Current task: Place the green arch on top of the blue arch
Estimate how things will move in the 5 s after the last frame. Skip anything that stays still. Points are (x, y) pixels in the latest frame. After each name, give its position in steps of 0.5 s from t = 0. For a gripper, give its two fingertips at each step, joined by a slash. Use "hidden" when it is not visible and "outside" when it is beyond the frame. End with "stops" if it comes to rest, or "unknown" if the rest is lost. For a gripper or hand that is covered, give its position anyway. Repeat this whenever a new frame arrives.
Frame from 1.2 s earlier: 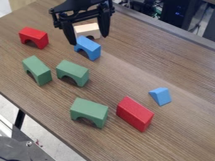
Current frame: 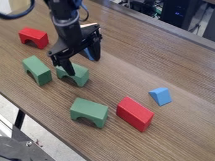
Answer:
green arch block: (73, 73) (73, 73) (73, 73) (74, 72) (78, 65) (82, 56) (91, 37) (94, 34) stops
black robot gripper: (73, 75)/(97, 61) (72, 79)/(94, 64) (71, 81)/(90, 66) (71, 80)/(87, 66) (75, 72)/(89, 59) (80, 62)/(92, 50) (91, 42)/(102, 30) (92, 39)/(104, 28) (90, 40)/(101, 30) stops

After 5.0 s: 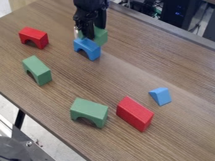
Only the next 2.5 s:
black robot gripper: (91, 39)/(102, 29) (90, 40)/(101, 30) (89, 40)/(100, 30) (88, 40)/(99, 31) stops

